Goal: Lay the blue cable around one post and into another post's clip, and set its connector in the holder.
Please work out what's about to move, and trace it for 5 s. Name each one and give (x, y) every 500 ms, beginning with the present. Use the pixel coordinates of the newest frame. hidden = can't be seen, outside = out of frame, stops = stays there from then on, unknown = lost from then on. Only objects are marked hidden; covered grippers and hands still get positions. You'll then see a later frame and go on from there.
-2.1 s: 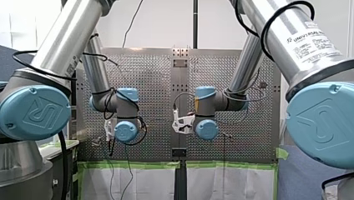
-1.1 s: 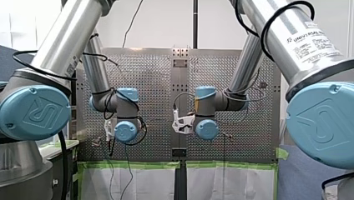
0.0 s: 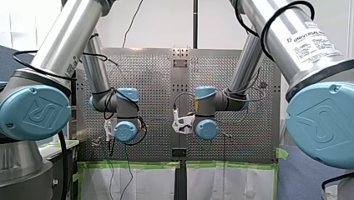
robot's right gripper: (192, 119) (192, 119) (192, 119) (192, 119) (192, 119) (192, 119) (192, 119) (192, 119) (192, 119) (192, 119) (188, 125)

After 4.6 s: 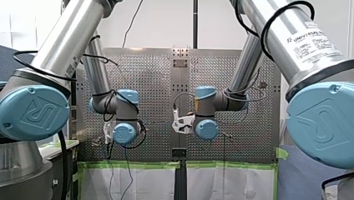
blue cable: (127, 163) (124, 164) (122, 161) (120, 157) (123, 146) (123, 133) (118, 121) (113, 108) (107, 97) (102, 88) (99, 87)
robot's left gripper: (139, 126) (139, 126) (138, 125) (127, 119) (130, 102) (126, 89) (121, 76) (115, 63) (109, 42) (109, 39) (105, 39)
robot's right gripper: (192, 119) (188, 129) (189, 133) (189, 121) (184, 100) (181, 78) (180, 51) (176, 39) (166, 51) (163, 45) (160, 43)

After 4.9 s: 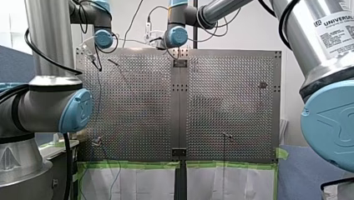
blue cable: (100, 87) (94, 86) (92, 89) (90, 92) (90, 94) (91, 96) (96, 99) (100, 101) (104, 100) (106, 100) (107, 97)
robot's left gripper: (106, 40) (101, 39) (92, 46) (93, 52) (97, 56) (99, 59) (101, 67) (104, 74) (107, 75) (103, 75) (106, 80)
robot's right gripper: (160, 44) (157, 47) (159, 50) (159, 53) (159, 58) (163, 63) (165, 69) (169, 75) (169, 76) (170, 78) (181, 80)

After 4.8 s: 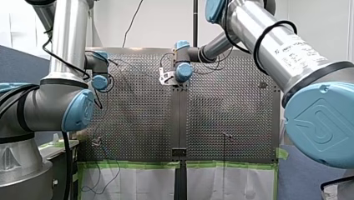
blue cable: (108, 99) (105, 93) (104, 90) (108, 89) (114, 91) (119, 94) (123, 97) (130, 101) (133, 103) (136, 103) (136, 104)
robot's right gripper: (176, 83) (190, 75) (200, 81) (206, 102) (214, 128) (220, 137) (231, 152) (247, 175) (258, 174) (264, 151) (264, 145)

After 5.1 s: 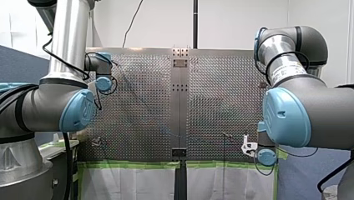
blue cable: (136, 104) (136, 107) (136, 109) (136, 110) stops
robot's left gripper: (108, 81) (109, 81) (108, 83) (116, 85) (121, 82) (117, 85) (117, 99) (115, 110) (115, 109) (116, 112) (116, 100)
robot's right gripper: (263, 145) (256, 144) (252, 145) (245, 145) (239, 146) (235, 146) (234, 147) (233, 147) (233, 147) (234, 146) (241, 146)

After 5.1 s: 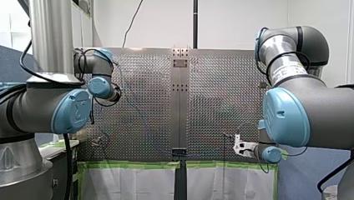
robot's left gripper: (116, 96) (118, 77) (120, 53) (124, 53) (122, 60) (123, 63) (124, 62) (121, 54) (119, 46) (116, 44) (121, 50)

